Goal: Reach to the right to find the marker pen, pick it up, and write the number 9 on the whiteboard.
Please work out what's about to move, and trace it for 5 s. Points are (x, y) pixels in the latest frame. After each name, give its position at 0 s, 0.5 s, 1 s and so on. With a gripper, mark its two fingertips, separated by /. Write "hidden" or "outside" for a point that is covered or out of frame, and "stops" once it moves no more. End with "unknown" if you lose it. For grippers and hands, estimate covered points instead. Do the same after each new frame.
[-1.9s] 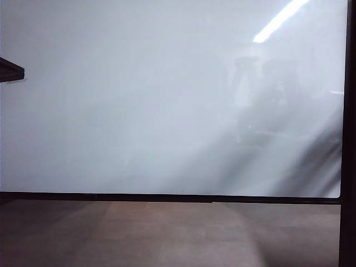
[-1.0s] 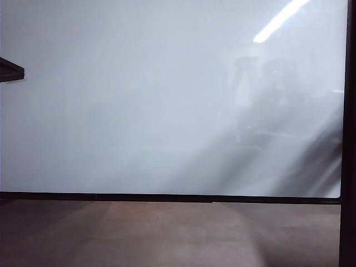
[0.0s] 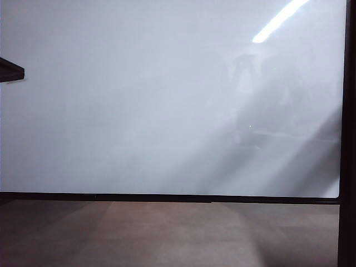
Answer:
left gripper: (24, 70)/(24, 77) (24, 72)/(23, 80) (22, 102)/(21, 110) outside outside outside outside outside outside outside outside

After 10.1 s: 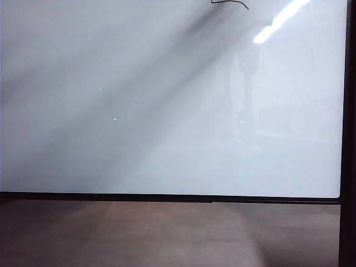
marker pen: hidden hidden hidden (265, 10) (265, 19) (259, 25) (249, 28) (240, 28) (234, 22) (230, 23) (233, 26)
right gripper: outside outside outside (258, 14)/(260, 8) (257, 23)/(259, 16) (251, 30)/(253, 23) (241, 32)/(244, 26) (233, 31)/(236, 25) (227, 26)/(229, 20) (224, 27)/(226, 21) (226, 30)/(228, 23)

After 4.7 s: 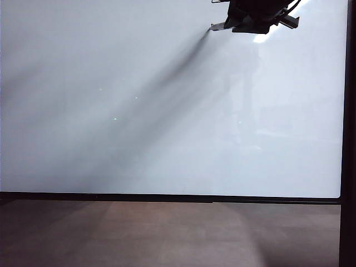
marker pen: (231, 24) (234, 27) (241, 29) (253, 30) (266, 30) hidden hidden hidden (310, 0) stops
right gripper: (224, 28)/(226, 22) (227, 31)/(230, 24) (234, 32)/(236, 26) (247, 33)/(250, 27) (260, 34)/(263, 27) outside outside outside outside outside outside

